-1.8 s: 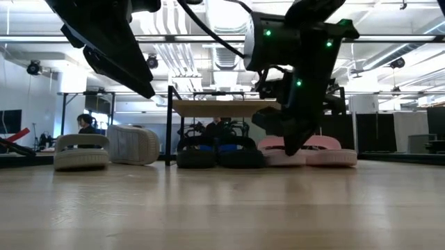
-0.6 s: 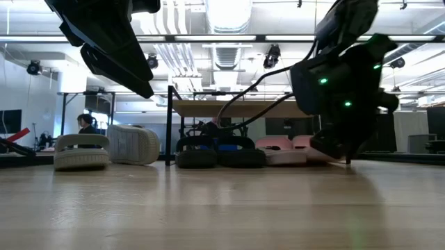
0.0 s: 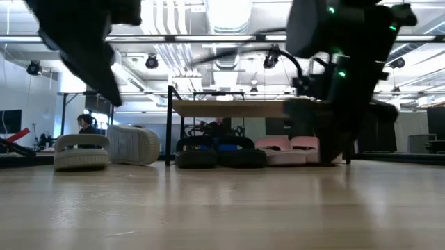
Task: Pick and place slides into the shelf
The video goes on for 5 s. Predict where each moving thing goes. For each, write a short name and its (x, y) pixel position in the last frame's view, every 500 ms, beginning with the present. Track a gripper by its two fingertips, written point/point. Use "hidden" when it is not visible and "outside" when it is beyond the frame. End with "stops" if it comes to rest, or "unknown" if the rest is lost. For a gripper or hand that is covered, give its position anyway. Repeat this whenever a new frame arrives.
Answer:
robot's left gripper: (119, 100)/(116, 90) (115, 68)/(115, 54) (110, 72)/(110, 60) (107, 74)/(106, 63) (105, 76)/(103, 67) (81, 74)/(77, 65) (39, 82)/(48, 82) (36, 83)/(35, 86) (70, 106)/(67, 121) (73, 123)/(72, 133) (74, 138)/(74, 146)
robot's right gripper: (322, 164)/(322, 164) (294, 163)/(294, 163) (267, 162)/(267, 162) (235, 162)/(235, 162) (196, 169)/(196, 169) (181, 158)/(181, 158) (157, 97)/(157, 97) (238, 3)/(243, 8) (260, 1)/(271, 10) (252, 13)/(268, 24) (251, 17)/(267, 27)

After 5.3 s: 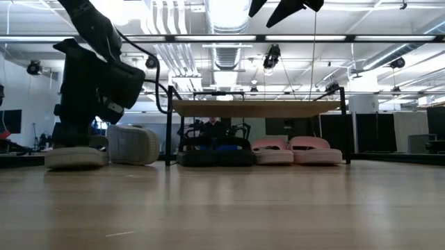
beige slide sandal: (78, 153) (84, 86) (142, 81) (203, 80) (215, 86) (230, 90) (239, 91) stops
beige slide sandal: (133, 144) (137, 145) (119, 149) (101, 153) stops
robot's left gripper: (72, 145)/(72, 148) (90, 97)/(90, 97) (168, 35)/(168, 35) (204, 73)/(204, 73) (211, 83)/(211, 83) (224, 92)/(224, 92) (230, 83)/(235, 86) (209, 65)/(216, 69) (170, 57)/(175, 60) (102, 97)/(107, 105) (90, 108)/(95, 117)
robot's right gripper: (252, 17)/(267, 27) (253, 15)/(268, 25) (261, 7)/(278, 15) (275, 8)/(291, 15) (294, 4)/(309, 11) (298, 14)/(313, 19) (298, 14)/(314, 19) (299, 15)/(314, 19) stops

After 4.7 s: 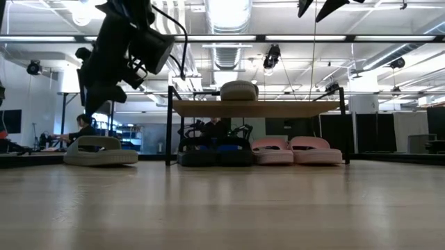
beige slide sandal: (99, 153) (99, 153) (99, 153) (99, 153) (99, 153) (99, 153) (99, 153) (99, 153) (100, 142) (109, 86) (122, 46)
robot's left gripper: (87, 106)/(90, 115) (92, 107)/(96, 115) (187, 45)/(192, 45) (233, 62)/(236, 68) (232, 71)/(236, 75) (146, 70)/(150, 74) (87, 120)/(92, 127) (91, 134)/(96, 143) (88, 140)/(90, 144) (97, 123)/(97, 123) (128, 46)/(128, 46)
robot's right gripper: (299, 18)/(315, 22) (299, 19)/(314, 24) (300, 24)/(316, 27) (300, 24)/(316, 27) (301, 25)/(316, 27) (302, 26)/(316, 28) (299, 29)/(314, 31) (292, 33)/(306, 36) (291, 34)/(306, 37) (292, 34)/(306, 37) (292, 34)/(306, 41)

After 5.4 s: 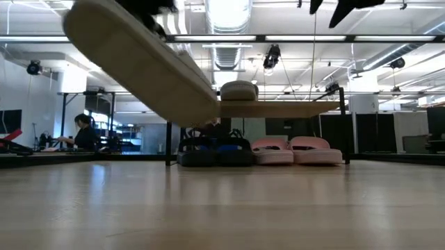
beige slide sandal: (144, 62) (190, 118) (215, 153) (212, 157) (212, 157) (212, 157) (212, 157) (218, 150) (228, 139) (252, 72) (272, 38)
robot's left gripper: (169, 75)/(169, 75) (223, 110)/(224, 111) (218, 107)/(214, 112) (145, 80)/(134, 83) (88, 52)/(78, 35) (86, 56)/(77, 41) (85, 71)/(75, 62) (84, 69)/(74, 60) (86, 68)/(77, 59) (88, 68)/(80, 61) (92, 70)/(86, 64)
robot's right gripper: (313, 17)/(330, 29) (338, 19)/(361, 28) (341, 29)/(362, 37) (289, 28)/(307, 44) (256, 92)/(276, 95) (239, 117)/(261, 114) (215, 133)/(235, 127) (227, 143)/(237, 139) (243, 145)/(243, 144) (253, 52)/(253, 52) (272, 37)/(272, 37)

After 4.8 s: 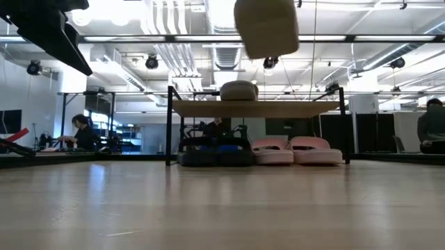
beige slide sandal: (267, 24) (279, 59) (281, 82) (276, 85) (277, 87) (278, 90) (277, 91) (275, 91) (274, 91) stops
robot's left gripper: (90, 70)/(83, 64) (96, 67)/(92, 62) (96, 67)/(97, 61) (98, 68)/(100, 63) (98, 68)/(100, 63) (98, 69)/(100, 64) (98, 69)/(100, 64) (98, 69)/(100, 64) (98, 69)/(100, 64) (98, 69)/(100, 64) (120, 62)/(122, 60)
robot's right gripper: (257, 25)/(257, 25) (278, 58)/(278, 57) (269, 88)/(269, 87) (261, 91)/(261, 91) (265, 95)/(263, 92) (273, 88)/(271, 83) (290, 73)/(291, 70) (313, 73)/(315, 73) (299, 102)/(299, 102) (291, 99)/(291, 99) (299, 78)/(299, 78)

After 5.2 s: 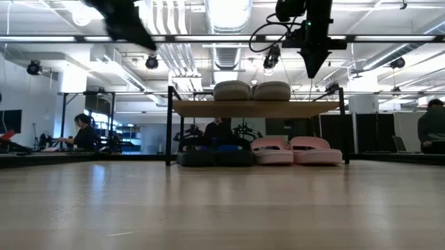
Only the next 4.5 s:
robot's left gripper: (155, 47)/(156, 46) (200, 80)/(200, 80) (217, 93)/(217, 93) (194, 58)/(194, 58) (150, 2)/(150, 2) outside outside outside (91, 31)/(91, 31) (95, 41)/(95, 41)
robot's right gripper: (310, 78)/(310, 78) (310, 80)/(310, 80) (310, 80)/(310, 80) (299, 63)/(299, 63) outside outside outside outside (381, 0)/(381, 0) (375, 13)/(375, 13)

